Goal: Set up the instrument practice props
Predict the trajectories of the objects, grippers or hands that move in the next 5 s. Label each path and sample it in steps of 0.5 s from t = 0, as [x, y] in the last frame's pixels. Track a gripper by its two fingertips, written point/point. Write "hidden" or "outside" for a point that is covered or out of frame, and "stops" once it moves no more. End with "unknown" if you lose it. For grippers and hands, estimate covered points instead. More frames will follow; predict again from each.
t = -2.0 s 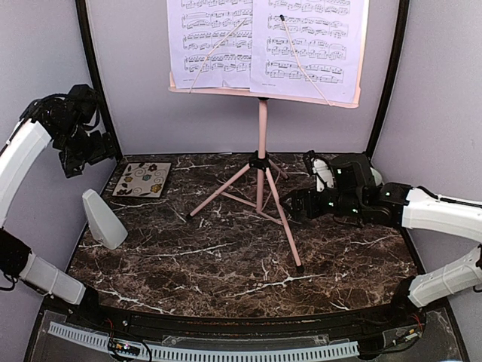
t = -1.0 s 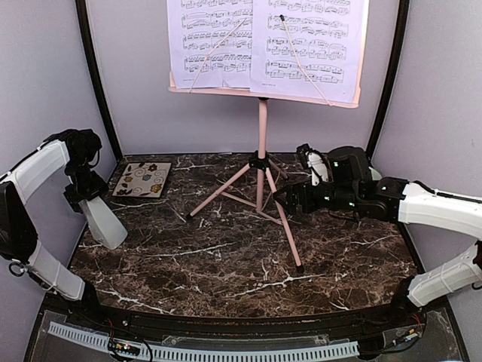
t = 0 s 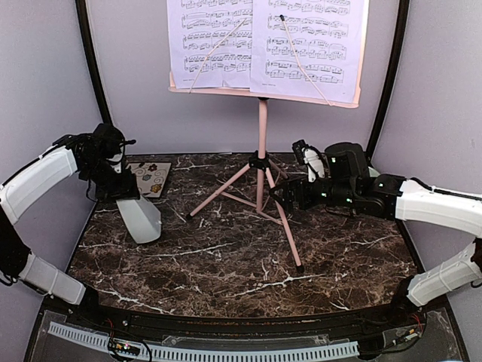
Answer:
white metronome: [139, 216] [198, 228] [214, 231] [224, 235] [224, 238] [224, 238] [224, 238] [222, 231] [222, 231] [219, 233] [213, 237]
clear plastic metronome cover: [148, 207] [201, 211] [221, 219] [232, 227] [232, 230] [232, 230] [232, 230] [227, 222] [227, 222] [224, 224] [216, 228]
robot's left gripper: [119, 200]/[138, 196] [180, 203]/[194, 214] [218, 203]/[222, 223] [224, 213]/[221, 236] [226, 206]/[222, 241] [182, 210]/[199, 241] [187, 236]/[209, 252] [171, 218]/[195, 223] [164, 205]/[187, 210] [161, 219]/[181, 223] [172, 239]/[187, 246]
robot's right gripper: [271, 192]/[296, 183] [271, 189]/[296, 180] [274, 192]/[298, 184] [271, 194]/[294, 185] [260, 199]/[282, 188] [247, 204]/[266, 190] [233, 210]/[249, 195] [238, 219]/[254, 204] [228, 234]/[246, 218] [219, 246]/[234, 229] [217, 250]/[232, 234]

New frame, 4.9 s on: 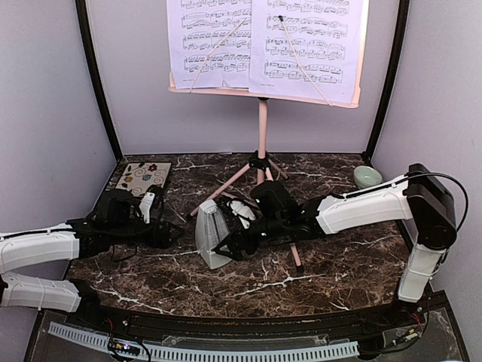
white metronome: [213, 237] [213, 237] [214, 237] [217, 235] [222, 236] [225, 236] [226, 237] [225, 238] [223, 236] stops
clear plastic metronome cover: [216, 228] [216, 228] [217, 228] [219, 228] [223, 228] [225, 228] [227, 230] [226, 230] [223, 229] stops
robot's left gripper: [168, 227]/[184, 232] [181, 250]/[195, 261] [190, 242]/[203, 256] [194, 238]/[204, 254] [199, 235]/[206, 252] [202, 230]/[208, 251] [209, 234]/[212, 255] [209, 237]/[212, 257] [206, 242]/[207, 252] [199, 226]/[205, 246] [186, 228]/[197, 249]
robot's right gripper: [216, 251]/[231, 234] [217, 248]/[233, 233] [218, 249]/[233, 235] [217, 245]/[231, 231] [220, 243]/[233, 230] [225, 243]/[236, 232] [231, 245]/[241, 234] [233, 245]/[241, 235] [231, 244]/[238, 235] [227, 242]/[236, 233] [223, 240]/[233, 230]

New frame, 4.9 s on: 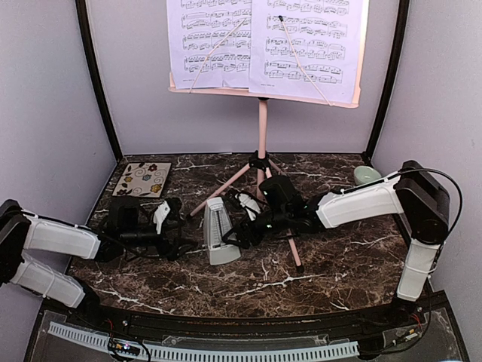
white metronome: [221, 234] [221, 234] [218, 232] [218, 232] [218, 232] [212, 232] [205, 233] [207, 234] [212, 241] stops
clear plastic metronome cover: [221, 226] [221, 226] [217, 224] [217, 224] [217, 224] [212, 225] [207, 225] [210, 225] [219, 234] stops
robot's left gripper: [186, 223]/[197, 244] [196, 245]/[206, 265] [204, 245]/[213, 263] [204, 246]/[212, 260] [201, 235]/[213, 256] [168, 212]/[188, 224] [161, 210]/[178, 213] [180, 218]/[191, 222] [183, 223]/[190, 236] [187, 210]/[190, 237] [200, 205]/[199, 230]
robot's right gripper: [224, 240]/[234, 230] [223, 240]/[233, 230] [221, 240]/[230, 230] [221, 240]/[230, 230] [220, 243]/[231, 230] [213, 245]/[224, 228] [208, 244]/[217, 224] [215, 224]/[230, 206] [217, 217]/[236, 197] [210, 223]/[226, 202] [205, 223]/[218, 204]

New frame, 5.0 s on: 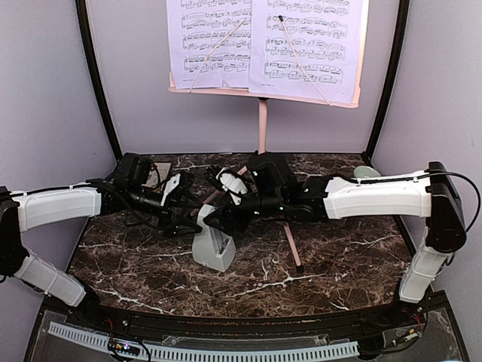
clear plastic metronome cover: [219, 234] [219, 234] [219, 234] [219, 234] [219, 234] [219, 234] [219, 234] [219, 233] [223, 229] [242, 229] [288, 233]
robot's left gripper: [202, 206]/[200, 230] [197, 205]/[198, 228] [193, 197]/[201, 203] [195, 203]/[204, 205] [195, 205]/[206, 206] [195, 209]/[207, 207] [198, 209]/[208, 207] [200, 211]/[210, 209] [199, 208]/[210, 206] [199, 206]/[210, 205] [195, 203]/[209, 203]
robot's right gripper: [205, 222]/[217, 205] [208, 224]/[216, 210] [207, 222]/[214, 211] [207, 222]/[214, 211] [207, 222]/[214, 211] [206, 222]/[213, 210] [208, 222]/[215, 211] [211, 222]/[218, 211] [217, 222]/[225, 211] [235, 215]/[244, 204] [286, 212]/[296, 204]

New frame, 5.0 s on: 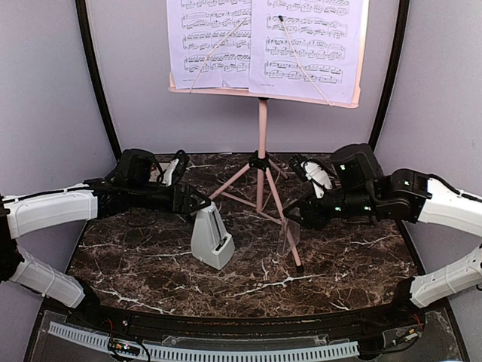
white metronome: [212, 238] [212, 238] [212, 238] [212, 237] [211, 235] [210, 235] [208, 236] [205, 237] [199, 240] [187, 244] [185, 246]
clear plastic metronome cover: [288, 233] [320, 241] stops
robot's left gripper: [195, 203]/[209, 203] [184, 205]/[200, 208] [185, 224]/[202, 234] [185, 227]/[205, 238] [168, 220]/[190, 225] [165, 235]/[183, 237] [165, 239]/[183, 238] [162, 238]/[180, 236] [152, 213]/[173, 204] [157, 214]/[185, 210] [165, 225]/[192, 227]
robot's right gripper: [286, 212]/[296, 204] [312, 222]/[324, 218] [304, 225]/[323, 219] [302, 204]/[323, 200] [284, 209]/[303, 202] [239, 231]/[255, 217] [220, 256]/[234, 236] [217, 260]/[230, 239] [207, 269]/[219, 248] [189, 275]/[200, 254] [205, 268]/[217, 251]

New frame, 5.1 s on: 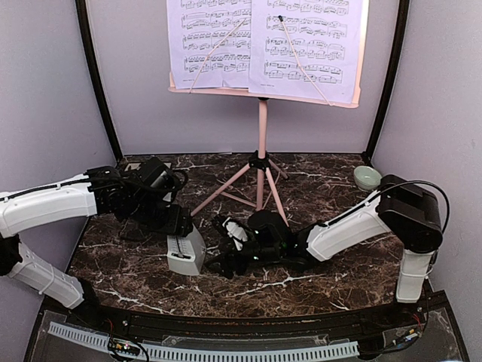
white metronome: [185, 246] [186, 243] [189, 238] [193, 232] [193, 231] [193, 231] [195, 229] [194, 229] [189, 220] [182, 210] [203, 233]
robot's left gripper: [166, 226]/[192, 228] [169, 225]/[190, 227] [170, 214]/[190, 216] [171, 211]/[190, 214] [172, 211]/[190, 215] [172, 211]/[190, 215] [174, 211]/[192, 215] [175, 210]/[193, 214] [166, 199]/[184, 204] [161, 191]/[179, 198] [194, 210]/[211, 218]
robot's right gripper: [206, 266]/[219, 250] [211, 261]/[223, 249] [208, 252]/[218, 242] [209, 241]/[216, 235] [211, 238]/[214, 235] [211, 237]/[215, 234] [215, 234]/[217, 233] [215, 233]/[215, 232] [207, 217]/[208, 217] [200, 210]/[204, 211] [219, 221]/[233, 218]

